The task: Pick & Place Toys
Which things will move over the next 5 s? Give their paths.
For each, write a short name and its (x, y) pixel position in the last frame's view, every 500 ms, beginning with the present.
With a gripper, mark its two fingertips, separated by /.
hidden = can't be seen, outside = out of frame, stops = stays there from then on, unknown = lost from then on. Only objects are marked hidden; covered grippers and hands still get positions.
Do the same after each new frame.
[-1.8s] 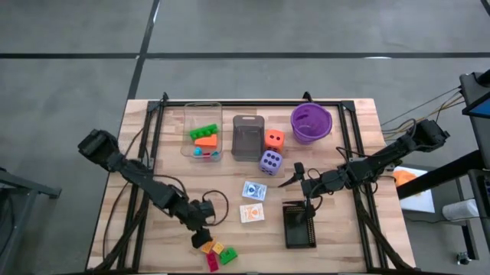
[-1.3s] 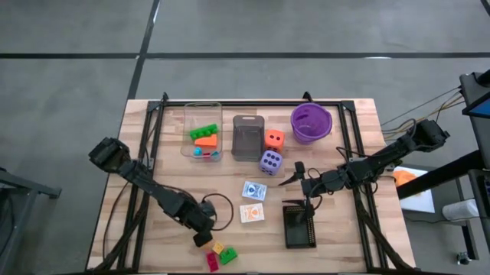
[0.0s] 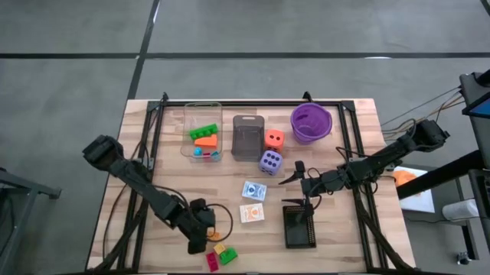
light orange toy brick: (212, 235) (213, 234) (214, 231) (217, 228) (218, 228) (218, 228) hidden hidden hidden (225, 184) (210, 155)
robot's left gripper: (209, 222)/(209, 240) (208, 222)/(208, 240) (208, 218)/(208, 229) (207, 221)/(207, 223) (213, 211)/(209, 228) (221, 216)/(214, 232) (223, 221)/(216, 234) (222, 219)/(220, 225) (231, 212)/(230, 219) (232, 197)/(231, 204) (211, 137)/(214, 141)

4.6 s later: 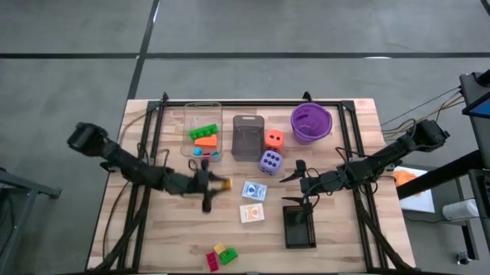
light orange toy brick: (225, 184) (206, 148) stops
red toy brick: (212, 261) (212, 261) (212, 261) (212, 261) (212, 261) (212, 261) (212, 261) (212, 261) (212, 261) (212, 262) (210, 221)
robot's left gripper: (230, 182)/(230, 188) (206, 134)/(209, 139) (199, 134)/(211, 147) (215, 168)/(216, 181) (210, 229)/(203, 244) (215, 245)/(204, 255) (217, 255)/(204, 264) (220, 254)/(207, 262) (218, 257)/(207, 262) (214, 255)/(209, 258) (223, 265)/(218, 271)

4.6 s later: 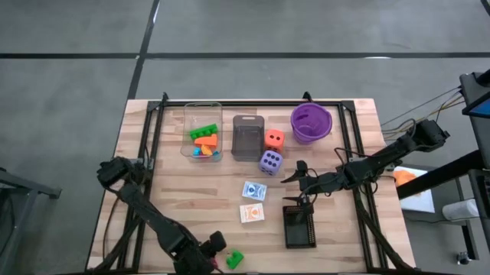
red toy brick: (212, 262) (209, 210) (206, 159) (200, 139) (194, 137) stops
robot's left gripper: (214, 257)/(208, 260) (225, 259)/(220, 265) (213, 156)/(215, 162) (199, 135)/(206, 144) (210, 153)/(211, 165) (212, 207)/(206, 221) (217, 229)/(207, 240) (223, 241)/(211, 249) (225, 243)/(213, 250) (228, 242)/(216, 250) (225, 245)/(216, 251)

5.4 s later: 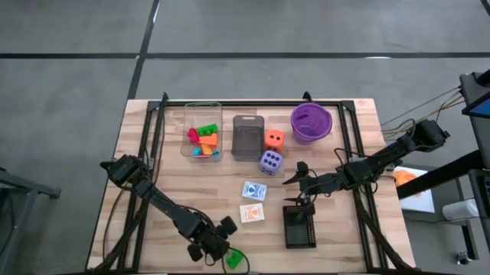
small yellow toy brick: hidden (228, 247) (221, 178) (212, 142) (216, 146) stops
robot's left gripper: (224, 240)/(219, 244) (234, 245)/(229, 251) (229, 169)/(230, 176) (204, 135)/(211, 143) (214, 144)/(220, 158) (219, 204)/(218, 218) (233, 238)/(232, 259) (239, 248)/(244, 269) (230, 244)/(237, 264) (225, 234)/(232, 253) (219, 222)/(223, 235)

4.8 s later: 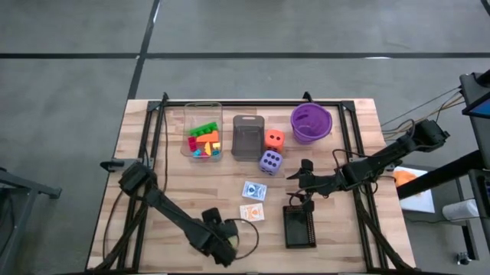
short green toy brick: hidden hidden hidden hidden hidden hidden hidden (225, 204) (220, 175) (215, 147) (214, 142)
robot's left gripper: (220, 224)/(225, 239) (220, 223)/(222, 233) (219, 228)/(224, 237) (207, 229)/(218, 243) (198, 224)/(209, 236) (200, 225)/(204, 230) (229, 221)/(231, 228) (236, 193)/(237, 200) (209, 125)/(213, 130) (207, 130)/(218, 142) (227, 157)/(227, 174)
robot's right gripper: (286, 193)/(287, 179) (286, 192)/(286, 179) (286, 192)/(287, 179) (286, 192)/(286, 179) (286, 192)/(286, 179) (286, 192)/(286, 179) (285, 192)/(286, 179) (281, 192)/(281, 179) (275, 196)/(275, 182) (272, 197)/(273, 184) (269, 204)/(268, 190)

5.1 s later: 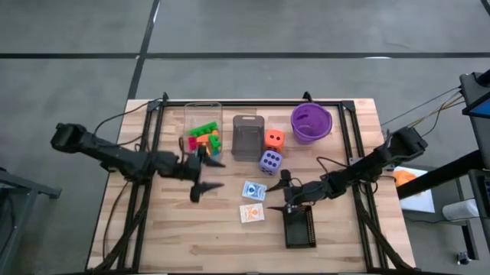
robot's left gripper: (226, 167)/(225, 184) (220, 180)/(218, 201) (220, 180)/(218, 202) (220, 180)/(218, 202) (216, 184)/(215, 203) (206, 161)/(215, 175) stops
robot's right gripper: (266, 207)/(265, 193) (260, 222)/(256, 208) (253, 222)/(250, 208) (254, 224)/(250, 211) (251, 230)/(248, 216) (246, 236)/(242, 221) (244, 227)/(242, 212) (233, 220)/(233, 205) (229, 222)/(228, 207) (234, 223)/(231, 208) (235, 224)/(234, 203)

